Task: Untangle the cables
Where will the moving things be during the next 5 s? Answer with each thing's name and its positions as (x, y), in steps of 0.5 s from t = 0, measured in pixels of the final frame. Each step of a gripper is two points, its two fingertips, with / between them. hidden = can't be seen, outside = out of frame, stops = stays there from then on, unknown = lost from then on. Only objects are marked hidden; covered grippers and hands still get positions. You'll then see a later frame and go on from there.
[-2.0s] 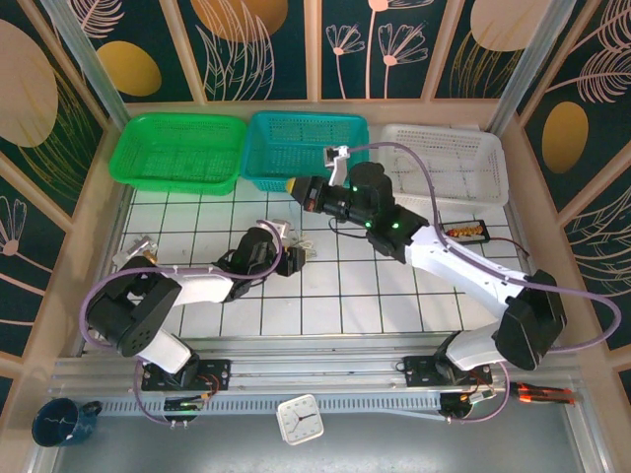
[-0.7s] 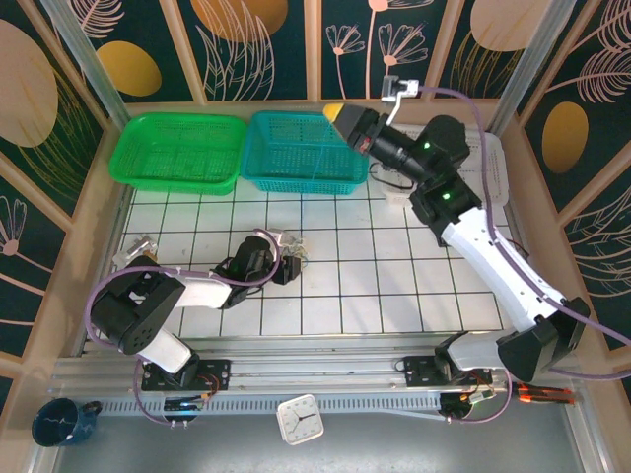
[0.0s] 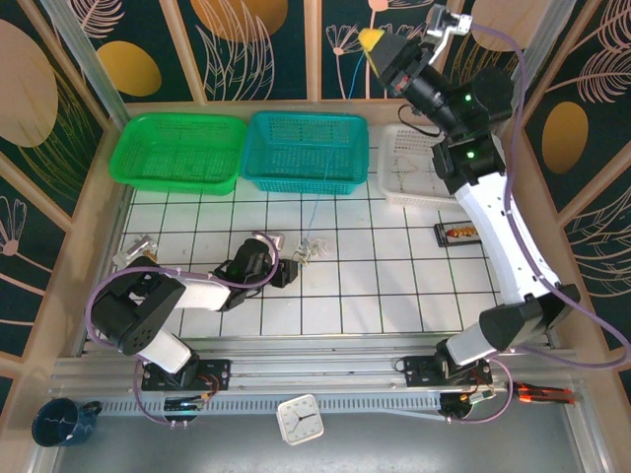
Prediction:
long blue cable: (329, 166) (379, 138) (392, 173) (329, 180) (302, 192) (300, 194) (299, 196) (305, 177) (316, 144) (352, 130) (394, 118)
tangled bundle of thin cables: (311, 250) (356, 224) (391, 221) (309, 231) (286, 243) (284, 241) (283, 240) (285, 237) (289, 230) (292, 234) (295, 238)
thin orange cable: (311, 250) (356, 224) (391, 221) (309, 231) (286, 243) (284, 241) (283, 240) (285, 237) (289, 230) (292, 234) (295, 238)
robot's left gripper: (283, 262)/(295, 265) (283, 264)/(294, 266) (280, 247)/(304, 252) (291, 210)/(319, 220) (290, 202)/(320, 212) (269, 228)/(298, 236) (259, 231)/(290, 236) (262, 218)/(293, 222) (282, 229)/(297, 232) (289, 235)/(295, 236) (287, 247)/(287, 247)
robot's right gripper: (363, 35)/(363, 35) outside (389, 15)/(389, 15) (348, 57)/(348, 57) (311, 88)/(311, 88) (316, 88)/(316, 88) (318, 91)/(318, 91) (315, 96)/(315, 96) (338, 41)/(338, 41) outside outside

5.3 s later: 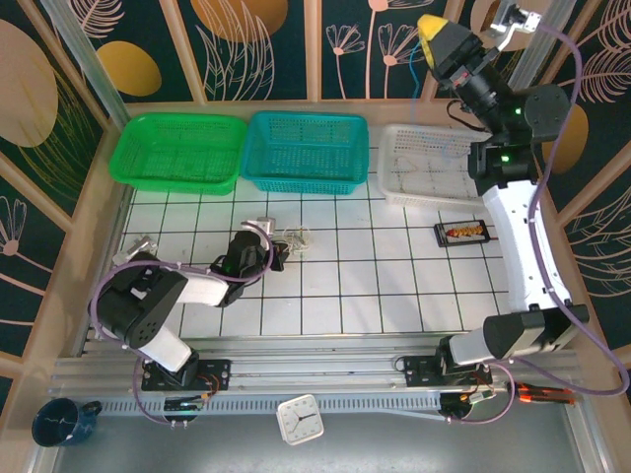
long blue cable: (420, 110) (352, 94) (344, 108) (344, 108) (340, 138) (343, 157) (345, 163) stops
tangled bundle of thin cables: (297, 241) (300, 256) (302, 264) stops
thin orange cable: (297, 241) (300, 256) (301, 262) stops
robot's left gripper: (286, 243)/(287, 243) (270, 241)/(297, 241) (268, 244)/(295, 242) (271, 252)/(297, 250) (272, 251)/(298, 248) stops
robot's right gripper: (423, 20)/(422, 20) (398, 9)/(398, 10) (361, 5)/(361, 5) (349, 13)/(349, 13) (322, 43)/(321, 43) (313, 111)/(328, 119) (353, 118)/(372, 126) (375, 164)/(391, 172) (376, 167)/(390, 175) (376, 165)/(389, 172) (377, 165)/(387, 170)

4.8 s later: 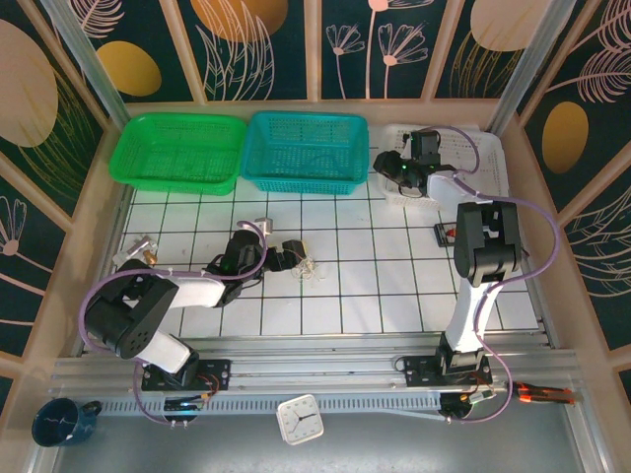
white plastic basket: (443, 167) (442, 167) (442, 166) (444, 165) (449, 163) (455, 162) (456, 162) (456, 162) (456, 162) (458, 160) (460, 158)
robot's right gripper: (377, 164)/(387, 170) (379, 166)/(384, 169) (380, 162)/(387, 166) (356, 169)/(369, 179) (369, 162)/(381, 174) (363, 159)/(372, 172) (373, 154)/(373, 154) (365, 144)/(366, 148) (369, 152)/(376, 171) (373, 155)/(376, 174) (374, 146)/(374, 152)

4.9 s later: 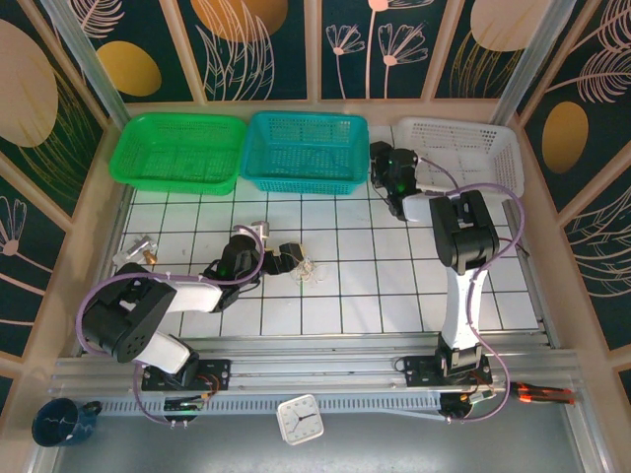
long blue cable: (345, 163) (345, 163) (333, 159) (322, 158) stops
robot's right gripper: (373, 147)/(374, 161) (374, 146)/(374, 146) (338, 130)/(338, 130) (314, 137)/(329, 148) (305, 198)/(324, 201) (302, 264)/(319, 259) (300, 263)/(313, 258) (299, 265)/(310, 260) (304, 265)/(313, 260) (298, 269)/(310, 264) (305, 258)/(306, 258)

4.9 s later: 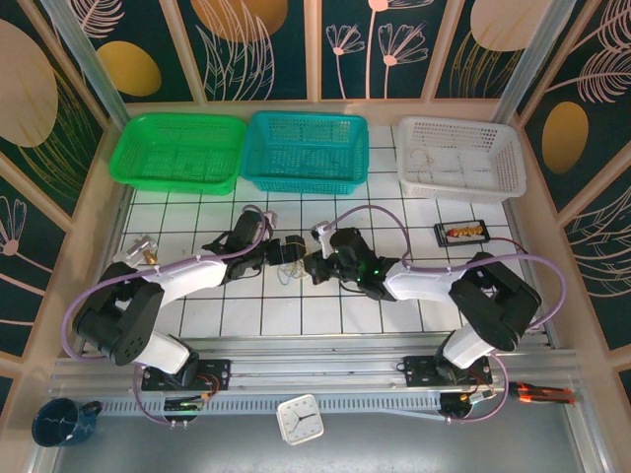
tangled bundle of thin cables: (293, 270) (292, 271) (291, 272) (290, 273) (290, 271) (290, 271) (290, 271) (290, 271) (290, 272) (291, 272) (309, 255)
thin orange cable: (301, 260) (331, 226) (362, 192) (412, 163) (428, 162) stops
robot's left gripper: (273, 252)/(301, 247) (274, 251)/(302, 246) (273, 259)/(301, 254) (279, 255)/(306, 251) (292, 237)/(317, 234) (295, 236)/(319, 233) (284, 228)/(310, 223) (266, 230)/(292, 224) (262, 250)/(289, 245) (264, 258)/(290, 252) (274, 254)/(300, 255)
robot's right gripper: (304, 259)/(304, 259) (312, 229)/(312, 229) (321, 171)/(321, 171) (414, 132)/(414, 132) (441, 142)/(441, 142) (445, 126)/(456, 134) (393, 138)/(407, 144) (320, 221)/(336, 224) (307, 252)/(321, 255) (311, 256)/(312, 256) (317, 231)/(318, 231)

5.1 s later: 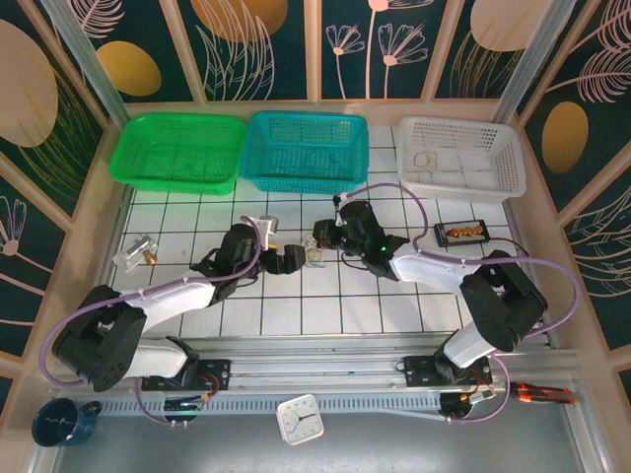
tangled bundle of thin cables: (313, 251) (310, 255) (310, 253) (310, 244) (321, 222) (337, 223) (339, 238) (331, 252) (316, 268) (311, 265) (305, 279)
robot's left gripper: (277, 249)/(304, 251) (289, 238)/(313, 247) (299, 240)/(319, 250) (308, 245)/(315, 248) (308, 256)/(312, 258) (296, 254)/(314, 261) (283, 243)/(311, 248) (300, 222)/(326, 231) (316, 220)/(331, 228) (318, 231)/(326, 235) (311, 256)/(318, 259)
robot's right gripper: (315, 228)/(316, 228) (315, 231)/(316, 231) (313, 228)/(313, 228) (322, 190)/(322, 190) (350, 134)/(351, 134) (347, 177)/(347, 177) (353, 182)/(353, 182) (342, 195)/(342, 195) (310, 188)/(310, 187) (320, 172)/(320, 172) (343, 129)/(343, 129)

